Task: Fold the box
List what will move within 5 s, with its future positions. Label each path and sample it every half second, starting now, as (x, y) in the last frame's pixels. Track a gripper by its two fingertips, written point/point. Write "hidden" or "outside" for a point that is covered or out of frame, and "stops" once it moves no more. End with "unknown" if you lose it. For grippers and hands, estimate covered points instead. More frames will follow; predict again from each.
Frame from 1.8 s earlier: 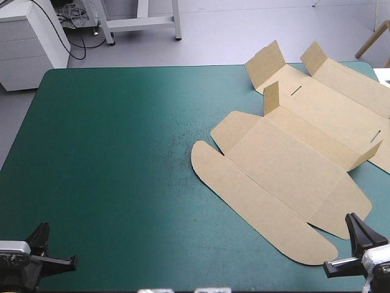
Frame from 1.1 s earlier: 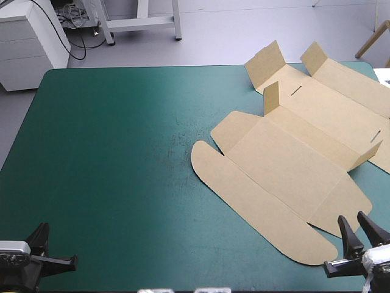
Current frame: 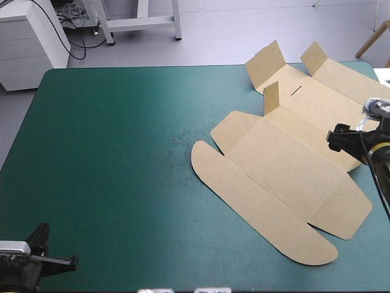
brown cardboard box: (305, 150) (305, 150) (305, 150) (305, 150) (305, 150) (284, 159) (252, 174) (220, 189) (211, 192) stops
right gripper: (340, 127)/(375, 136) (358, 138)/(382, 156) (346, 138)/(375, 164) (351, 147)/(370, 163) (357, 155)/(364, 162) (328, 153)/(332, 157) (280, 146)/(283, 150) (232, 138)/(234, 143) (210, 134)/(212, 139) (210, 123)/(213, 139) (225, 98)/(232, 113)

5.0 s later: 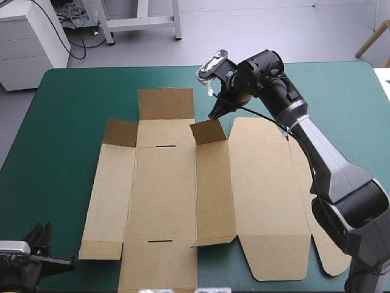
left gripper: (40, 223)/(49, 223) (22, 224)/(67, 223) (27, 199)/(72, 197) (73, 185)/(95, 177) (89, 193)/(104, 185) (106, 199)/(116, 190) (121, 198)/(132, 191) (127, 189)/(130, 187) (135, 159)/(139, 159) (144, 130)/(147, 132) (160, 123)/(163, 127)
right gripper: (224, 98)/(231, 112) (254, 114)/(268, 122) (280, 152)/(303, 153) (302, 187)/(332, 181) (308, 196)/(343, 190) (312, 203)/(352, 197) (312, 203)/(352, 197) (312, 202)/(352, 196) (311, 201)/(351, 195) stops

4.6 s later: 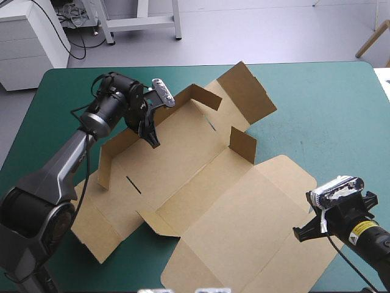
brown cardboard box: (208, 187) (212, 191) (215, 195) (218, 198) (219, 205) (219, 207) (219, 207) (219, 207) (219, 207) (217, 208) (213, 209)
left gripper: (145, 125)/(148, 127) (164, 123)/(166, 127) (182, 121)/(183, 127) (201, 120)/(201, 127) (204, 130)/(204, 138) (203, 134)/(203, 141) stops
right gripper: (311, 199)/(351, 193) (311, 199)/(351, 194) (311, 199)/(351, 194) (311, 200)/(351, 195) (312, 199)/(352, 194) (304, 198)/(352, 193) (302, 164)/(351, 158) (303, 122)/(347, 117) (302, 105)/(336, 102) (303, 126)/(336, 125) (302, 153)/(325, 154)

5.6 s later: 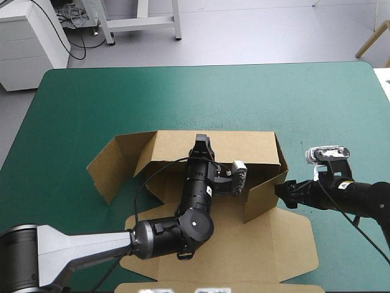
brown cardboard box: (211, 209) (211, 209) (211, 209) (210, 209) (209, 209) (206, 210) (206, 210) (221, 195) (221, 189) stops
left gripper: (202, 136)/(202, 142) (202, 136)/(202, 142) (202, 136)/(202, 142) (202, 136)/(202, 142) (203, 134)/(203, 145) (205, 131)/(203, 150) (208, 130)/(206, 156) (225, 144)/(222, 167) (213, 156)/(211, 173) (158, 111)/(158, 131) (53, 109)/(55, 121)
right gripper: (275, 189)/(286, 186) (258, 190)/(274, 188) (253, 187)/(274, 183) (255, 182)/(281, 175) (259, 178)/(280, 172) (263, 175)/(274, 172) (264, 172)/(271, 170) (269, 137)/(275, 135) (268, 130)/(274, 128) stops

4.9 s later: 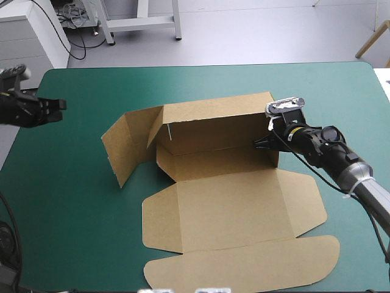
brown cardboard box: (220, 190) (216, 187) (212, 199) (220, 200) (217, 199) (217, 199) (217, 199) (217, 199) (217, 199) (219, 192) (221, 182)
left gripper: (54, 107)/(55, 118) (46, 128)/(55, 145) (45, 126)/(54, 143) stops
right gripper: (268, 130)/(274, 128) (272, 126)/(277, 125) (274, 143)/(279, 143) (265, 141)/(271, 140) (263, 136)/(281, 137) (266, 113)/(299, 115) (270, 127)/(306, 130) (261, 142)/(295, 145) (254, 149)/(287, 151) (261, 140)/(288, 141) (272, 124)/(290, 124)

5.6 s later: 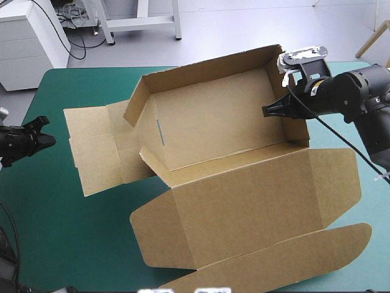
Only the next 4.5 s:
brown cardboard box: (224, 170) (216, 163) (214, 151) (221, 147) (228, 147) (227, 150) (223, 154) (221, 155) (219, 156) (218, 156)
left gripper: (46, 123)/(56, 141) (56, 132)/(55, 154) (96, 126)/(93, 138) (136, 116)/(135, 122) (162, 110)/(162, 115) (171, 111)/(171, 116) (170, 114)/(170, 118) (161, 114)/(164, 117) (153, 115)/(157, 115) (148, 115)/(154, 114)
right gripper: (286, 105)/(293, 103) (282, 100)/(289, 98) (278, 91)/(284, 90) (278, 87)/(284, 86) (278, 87)/(285, 86) (276, 91)/(282, 90) (270, 95)/(276, 94) (267, 94)/(273, 93) (263, 94)/(269, 93) (261, 93)/(268, 92)

